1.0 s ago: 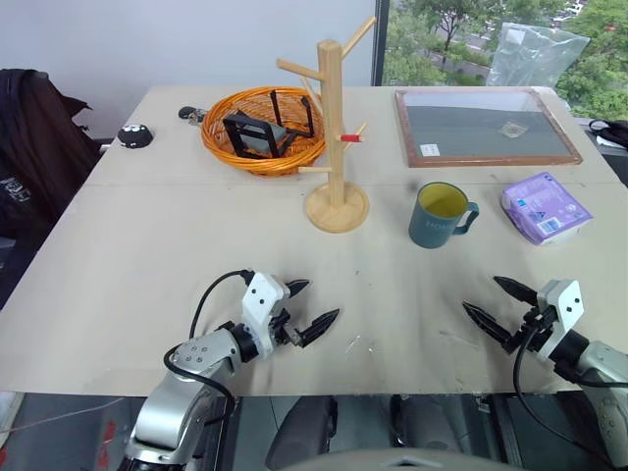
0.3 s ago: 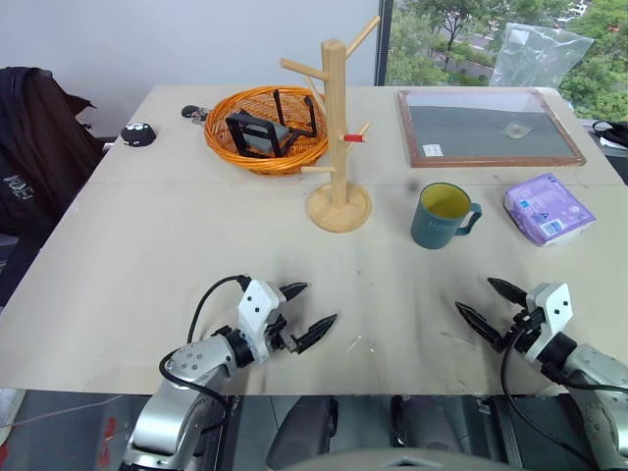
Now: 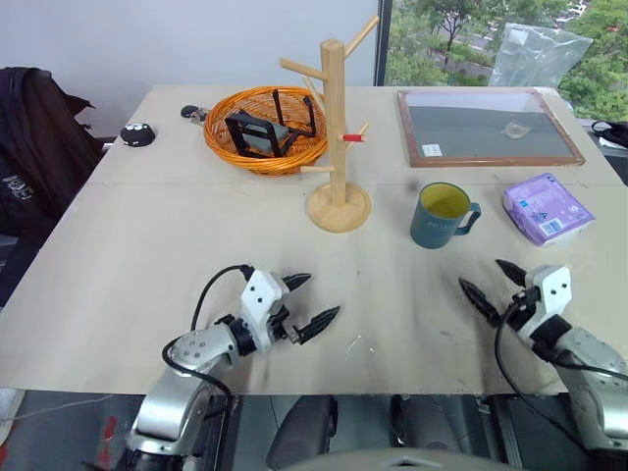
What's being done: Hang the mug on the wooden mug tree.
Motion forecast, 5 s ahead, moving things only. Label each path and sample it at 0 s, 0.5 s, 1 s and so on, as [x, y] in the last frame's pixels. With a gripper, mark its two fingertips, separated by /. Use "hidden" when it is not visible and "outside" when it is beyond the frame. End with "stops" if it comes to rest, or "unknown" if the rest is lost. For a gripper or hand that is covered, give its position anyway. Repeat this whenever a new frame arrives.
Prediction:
teal mug with yellow interior: [442, 215] [442, 215] [437, 214] [439, 219] [432, 218] [412, 203] [363, 180] [350, 170] [347, 167] [351, 173] [347, 173]
left gripper: [312, 275]/[341, 306] [359, 232]/[384, 274] [373, 222]/[399, 263] [371, 222]/[398, 262] [364, 226]/[392, 264] [333, 210]/[368, 244] [272, 170]/[318, 197] [260, 165]/[308, 194] [258, 167]/[306, 196] [274, 197]/[317, 226] [292, 237]/[328, 265]
right gripper: [458, 278]/[495, 259] [462, 234]/[502, 229] [455, 223]/[494, 217] [457, 220]/[466, 214] [454, 214]/[460, 208] [433, 194]/[438, 187] [385, 148]/[386, 140] [366, 140]/[368, 132] [360, 137]/[363, 129] [386, 193]/[400, 169] [421, 254]/[446, 226]

